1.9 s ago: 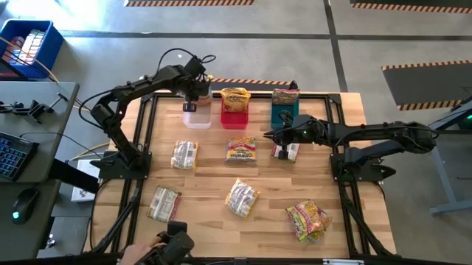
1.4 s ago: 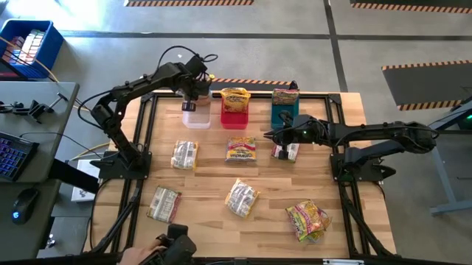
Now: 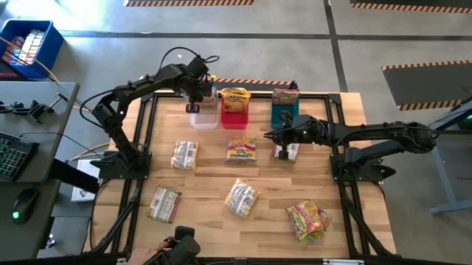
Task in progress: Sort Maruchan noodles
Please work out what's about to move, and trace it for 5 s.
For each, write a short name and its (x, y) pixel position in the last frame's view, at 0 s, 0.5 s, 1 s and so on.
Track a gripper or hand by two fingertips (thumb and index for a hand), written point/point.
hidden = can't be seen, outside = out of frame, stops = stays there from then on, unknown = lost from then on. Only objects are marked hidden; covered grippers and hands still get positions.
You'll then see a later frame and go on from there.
clear plastic container: (204, 110) (208, 110) (212, 110) (216, 111) (221, 112) stops
red plastic container: (235, 113) (235, 113) (239, 113) (243, 113) (249, 113) stops
red noodle packet: (205, 97) (209, 99) (213, 99) (216, 100) (221, 101) stops
yellow-orange noodle packet: (235, 100) (236, 100) (240, 100) (243, 100) (248, 100) stops
hand on the left: (171, 250)/(167, 242) (179, 248)/(176, 240) (182, 247)/(179, 239) (181, 248)/(178, 241) (185, 251)/(181, 244) (184, 251)/(181, 244) (184, 252)/(181, 244) outside outside outside (186, 249)/(186, 240)
robot's left gripper: (202, 97)/(201, 99) (208, 99)/(207, 101) (212, 97)/(212, 100) (215, 98)/(215, 100) (219, 98)/(219, 101) (219, 97)/(219, 100) (220, 98)/(220, 100) (225, 97)/(225, 100) (219, 98)/(219, 100) stops
robot's right gripper: (264, 136)/(264, 135) (263, 137)/(263, 137) (263, 137)/(263, 137) (263, 137)/(264, 137) (263, 137)/(263, 137) (248, 133)/(248, 132) (232, 118)/(232, 118) stops

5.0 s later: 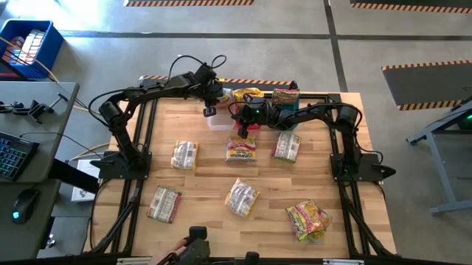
hand on the left: (186, 249)/(186, 240) (188, 250)/(188, 241) (185, 252)/(184, 244) (183, 252)/(181, 244) (185, 251)/(183, 243) (189, 246)/(187, 237) (194, 246)/(191, 237) (198, 244)/(195, 235) (191, 245)/(191, 237) (184, 248)/(186, 239) outside
robot's left gripper: (218, 98)/(218, 101) (220, 94)/(221, 101) (218, 99)/(218, 100) (214, 100)/(214, 101) (214, 99)/(215, 100) (218, 97)/(219, 100) (222, 95)/(222, 101) (224, 96)/(225, 102) (224, 92)/(225, 99) (221, 93)/(222, 99) (221, 124)/(221, 126)

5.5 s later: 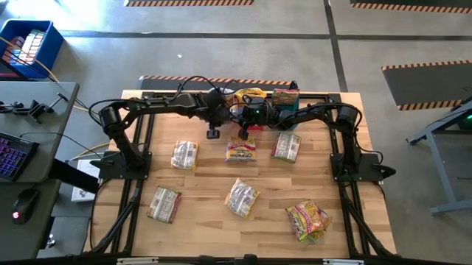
hand on the left: outside (187, 263)/(185, 256) (183, 253)/(182, 245) outside outside (178, 264)/(176, 258) outside (184, 261)/(181, 254) (185, 262)/(182, 257) (188, 263)/(186, 258) (191, 261)/(190, 254)
robot's left gripper: (223, 121)/(223, 122) (220, 107)/(220, 107) (216, 90)/(216, 90) (217, 102)/(217, 102) (217, 124)/(217, 124) (218, 107)/(218, 107) (218, 112)/(218, 112) (215, 107)/(215, 107) (214, 100)/(214, 100) (221, 110)/(221, 110) (226, 109)/(226, 109)

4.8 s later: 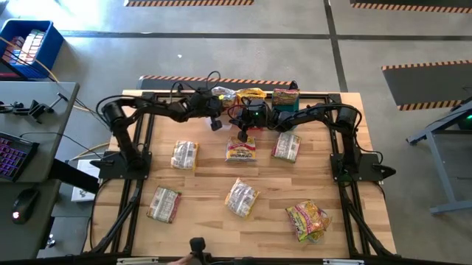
robot's left gripper: (225, 110)/(225, 110) (225, 107)/(225, 107) (224, 107)/(224, 107) (223, 103)/(223, 103) (222, 108)/(222, 109) (221, 106)/(221, 107) (216, 117)/(216, 117) (220, 135)/(220, 135) (221, 143)/(221, 144) stops
robot's right gripper: (229, 122)/(229, 122) (229, 122)/(229, 122) (230, 120)/(230, 120) (236, 121)/(236, 121) (238, 123)/(238, 123) (238, 123)/(238, 123) (246, 129)/(246, 129) (264, 148)/(264, 148) (284, 176)/(284, 173) (293, 207)/(293, 195) (294, 220)/(292, 209)

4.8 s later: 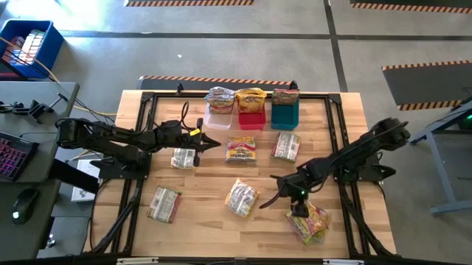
pink and green noodle packet: (307, 222) (308, 222) (309, 222) (303, 221) (295, 217) (286, 213) (280, 208) (278, 204) (276, 199) stops
robot's left gripper: (221, 144)/(221, 145) (221, 145)/(221, 145) (221, 145)/(221, 145) (221, 145)/(221, 145) (221, 145)/(221, 145) (221, 145)/(221, 145) (221, 145)/(221, 145) (222, 143)/(222, 143) (238, 158)/(237, 161) (255, 182)/(254, 186) (260, 201)/(259, 206)
robot's right gripper: (293, 216)/(292, 204) (292, 221)/(290, 210) (294, 223)/(293, 214) (290, 217)/(290, 217) (276, 179)/(276, 179) (279, 189)/(282, 182) (275, 198)/(278, 190) (274, 195)/(274, 195) (273, 177)/(273, 177) (281, 177)/(281, 177) (282, 174)/(282, 174)

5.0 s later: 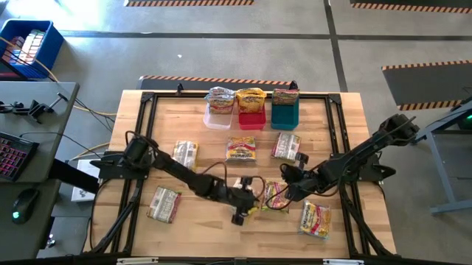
pink and green noodle packet: (276, 197) (276, 197) (276, 197) (272, 194) (270, 191) (269, 188) (267, 185) (262, 185) (256, 185) (249, 185) (249, 189)
robot's left gripper: (260, 201)/(259, 206) (265, 199)/(264, 209) (266, 198)/(265, 205) (260, 195)/(260, 195) (251, 187)/(251, 187) (252, 182)/(252, 182) (255, 178)/(255, 178) (257, 176)/(257, 176) (257, 175)/(257, 175) stops
robot's right gripper: (282, 174)/(282, 174) (282, 174)/(282, 174) (281, 175)/(281, 175) (281, 175)/(281, 175) (272, 177)/(272, 176) (269, 180)/(267, 170) (266, 175)/(262, 165) (267, 177)/(261, 170) (273, 182)/(263, 178) (262, 188)/(254, 181) (259, 186)/(250, 178)

